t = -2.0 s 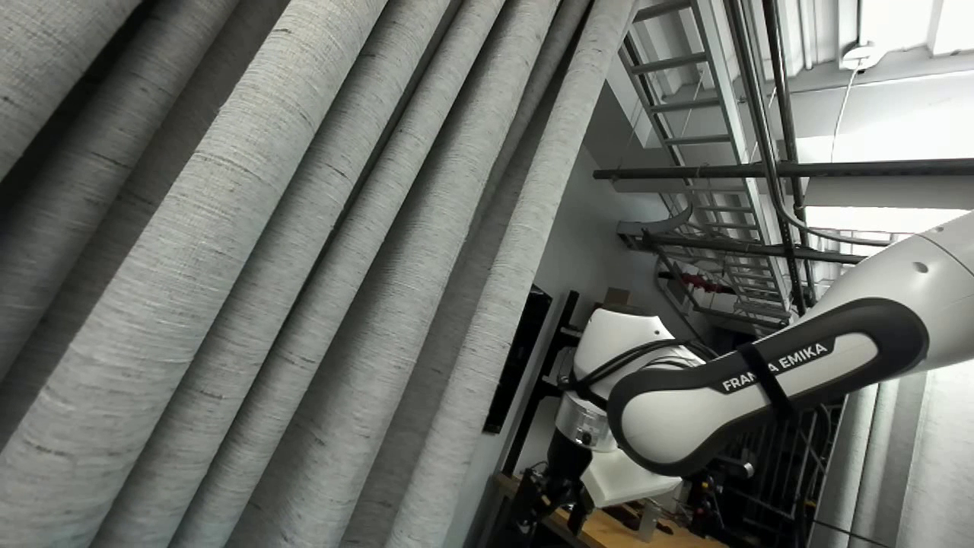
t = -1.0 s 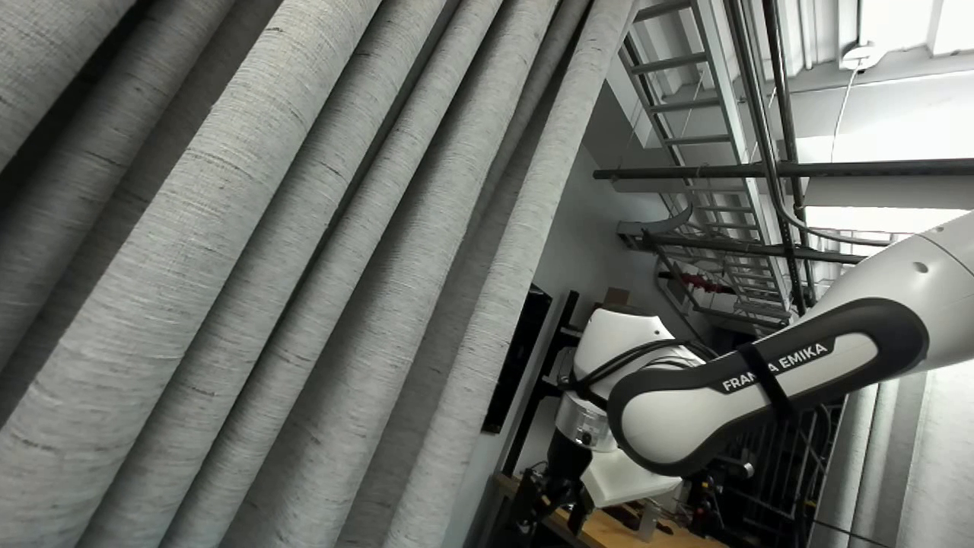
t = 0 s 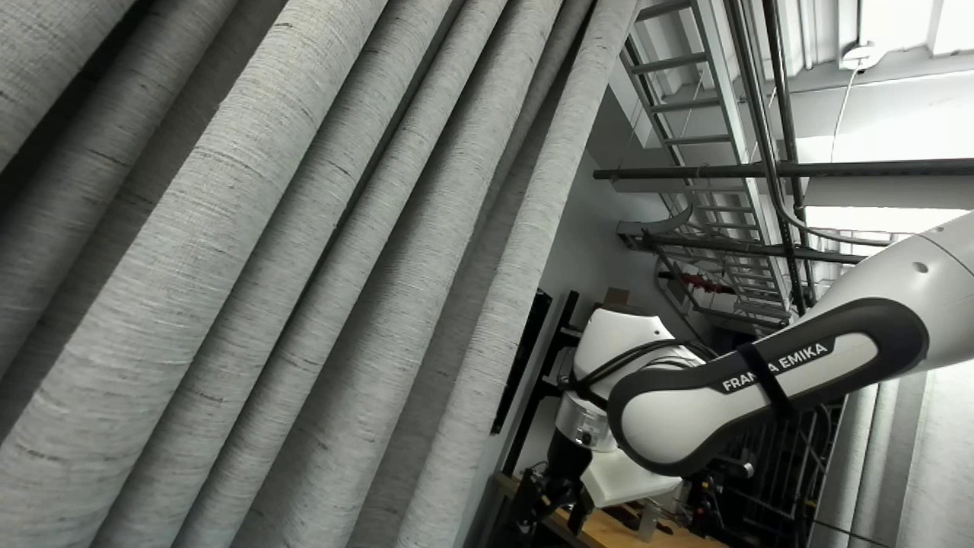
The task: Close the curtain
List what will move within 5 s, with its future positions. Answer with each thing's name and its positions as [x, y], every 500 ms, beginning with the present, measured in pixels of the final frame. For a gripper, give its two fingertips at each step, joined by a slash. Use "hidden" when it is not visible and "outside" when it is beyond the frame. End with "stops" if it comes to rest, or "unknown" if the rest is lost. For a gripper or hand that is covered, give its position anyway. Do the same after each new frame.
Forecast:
gripper: [572, 529]/[526, 541] [572, 529]/[526, 541] [572, 529]/[526, 541] [554, 517]/[509, 529] [527, 501]/[482, 507] [527, 501]/[482, 507] [510, 495]/[465, 502] [485, 459]/[440, 457] [474, 448]/[434, 445] [474, 475]/[436, 481] [469, 457]/[429, 456]

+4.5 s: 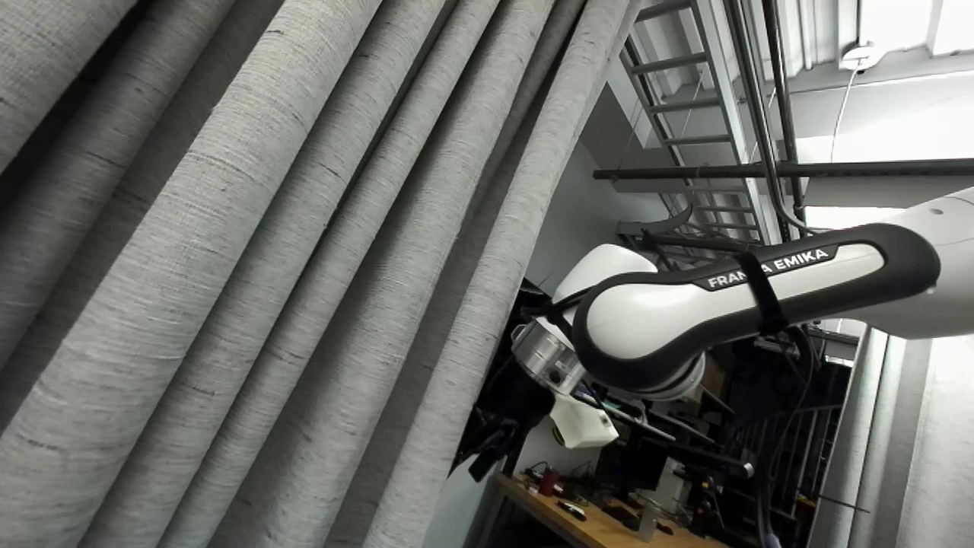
grey curtain: [274, 257] [275, 258] [276, 258] [277, 259] [278, 259] [279, 260] [280, 260] [283, 260] [292, 260] [310, 261] [324, 264]
gripper: [474, 475]/[436, 481] [468, 460]/[428, 459] [487, 400]/[451, 387] [501, 340]/[468, 322] [520, 295]/[490, 273] [529, 275]/[501, 252] [522, 265]/[505, 251] [514, 260]/[514, 259] [548, 285]/[548, 285] [601, 308]/[601, 308] [634, 329]/[633, 329]

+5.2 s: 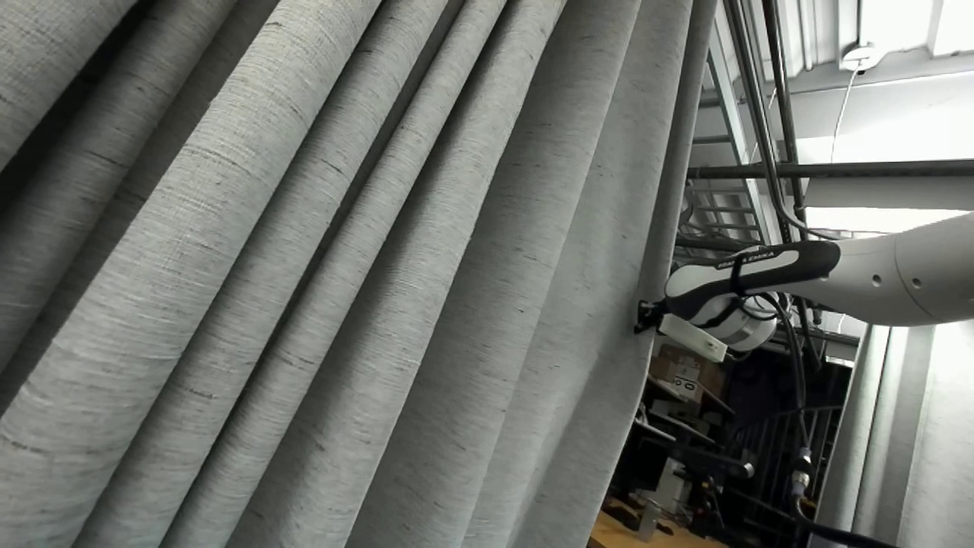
grey curtain: [329, 265] [341, 267] [353, 268] [363, 270] [363, 270] [347, 267] [332, 264] [324, 262] stops
gripper: [638, 332]/[638, 332] [642, 335]/[642, 334] [683, 350]/[683, 349] [719, 357]/[718, 357] [715, 358]/[715, 358] [674, 354]/[674, 354] [636, 348]/[636, 348] [611, 387]/[607, 382] [603, 517]/[580, 500] outside/[560, 544] [587, 542]/[556, 529]

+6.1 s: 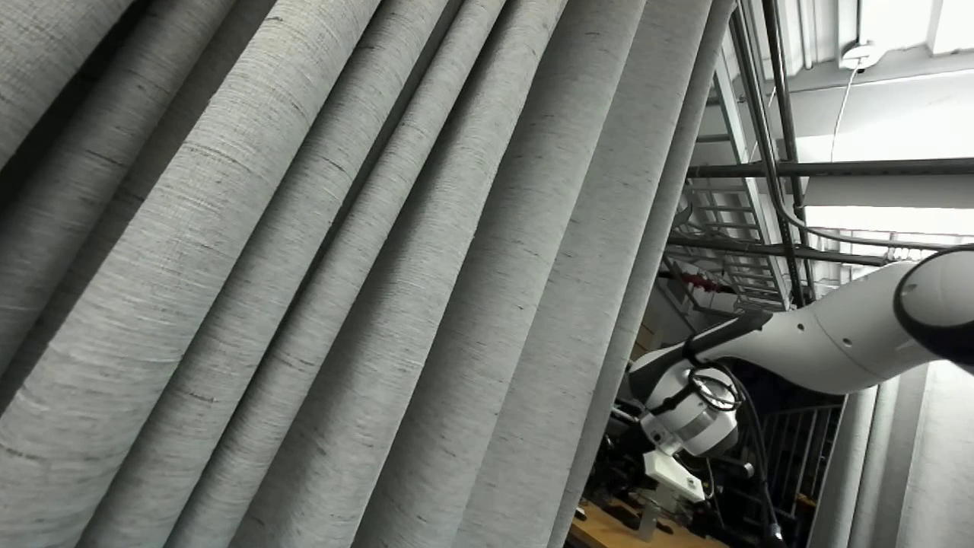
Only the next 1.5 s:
gripper: [609, 492]/[580, 477] [632, 482]/[605, 467] [633, 465]/[608, 449] [632, 458]/[609, 443]

